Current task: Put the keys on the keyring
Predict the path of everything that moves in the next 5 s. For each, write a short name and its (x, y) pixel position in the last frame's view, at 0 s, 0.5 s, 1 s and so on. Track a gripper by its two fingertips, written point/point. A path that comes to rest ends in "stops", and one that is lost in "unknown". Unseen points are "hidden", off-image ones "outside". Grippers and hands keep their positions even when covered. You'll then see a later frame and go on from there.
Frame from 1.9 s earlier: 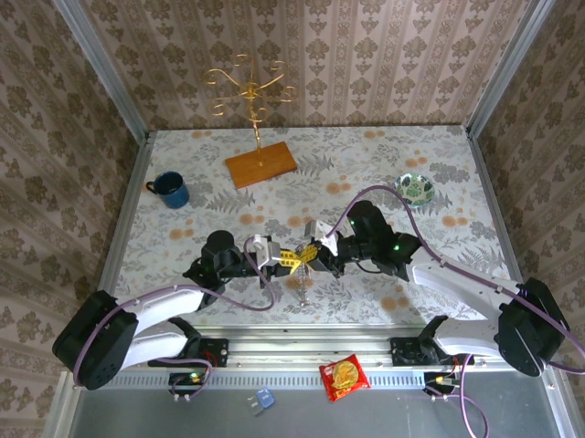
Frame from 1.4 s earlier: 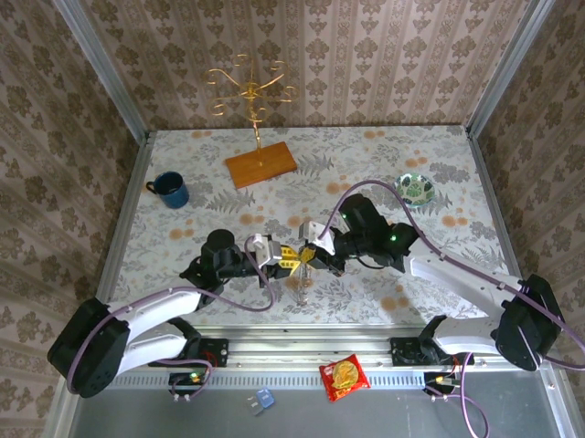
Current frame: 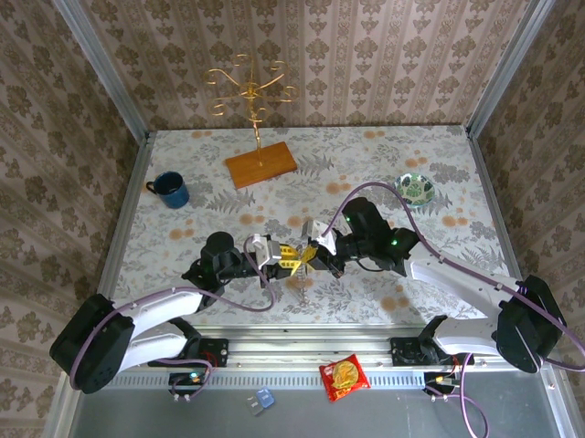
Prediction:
robot's right gripper: (302, 260)/(302, 259) (303, 262)/(303, 261) (304, 261)/(304, 252) (308, 259)/(311, 250) (305, 260)/(306, 256) (305, 260)/(305, 259) (305, 264)/(305, 263) (310, 267)/(312, 257) (304, 261)/(304, 256) (307, 258)/(307, 258) (303, 264)/(303, 263)

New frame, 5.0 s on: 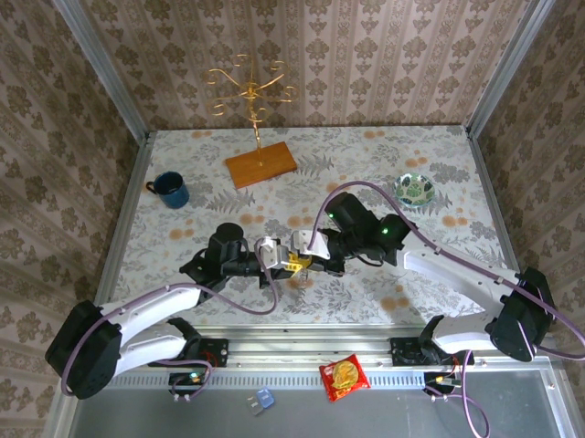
robot's right gripper: (304, 264)/(303, 263) (308, 264)/(309, 253) (304, 260)/(305, 259) (306, 261)/(306, 261) (307, 265)/(308, 254) (318, 262)/(321, 250) (311, 260)/(314, 249) (308, 260)/(309, 255) (309, 260)/(309, 259) (307, 263)/(308, 257) (306, 259)/(307, 252)

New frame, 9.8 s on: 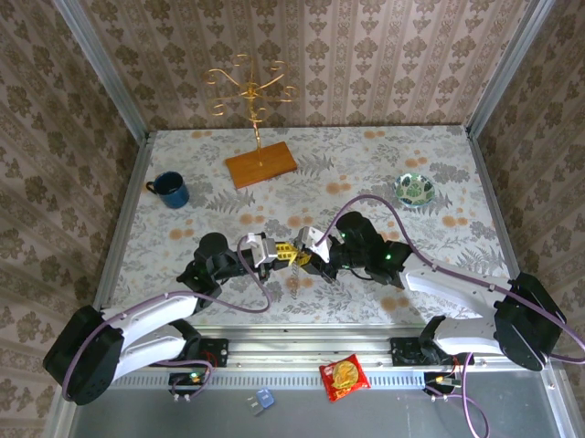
metal keyring plate: (295, 269) (302, 268) (302, 268) (302, 268) (288, 270) (271, 272) (268, 270) (285, 259) (298, 253) (305, 253) (311, 254)
key with black tag: (297, 261) (302, 257) (303, 257) (301, 257) (289, 258) (275, 261) (266, 262) hidden hidden hidden (348, 253)
key with green tag: hidden hidden hidden hidden hidden hidden (259, 274) (290, 275) (311, 277) (317, 277) (323, 277)
robot's left gripper: (297, 251)/(298, 252) (297, 254)/(297, 254) (297, 254)/(297, 255) (297, 254)/(297, 254) (296, 249)/(297, 254) (257, 219)/(275, 238) (174, 218)/(201, 216) (179, 226)/(213, 224) (178, 220)/(213, 217) (174, 216)/(210, 213) (165, 215)/(199, 211)
robot's right gripper: (297, 263)/(298, 260) (306, 256)/(307, 255) (309, 255)/(309, 255) (304, 260)/(304, 260) (310, 247)/(310, 246) (302, 239)/(303, 238) (262, 253)/(262, 252) (310, 234)/(310, 234) (339, 251)/(339, 251) (369, 252)/(370, 242) (389, 209)/(404, 203)

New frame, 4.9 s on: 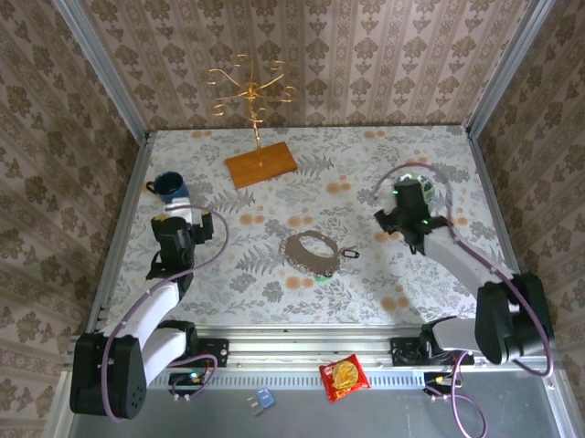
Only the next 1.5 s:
robot's right gripper: (380, 214)/(393, 205) (391, 214)/(407, 212) (394, 202)/(413, 201) (391, 202)/(415, 201)

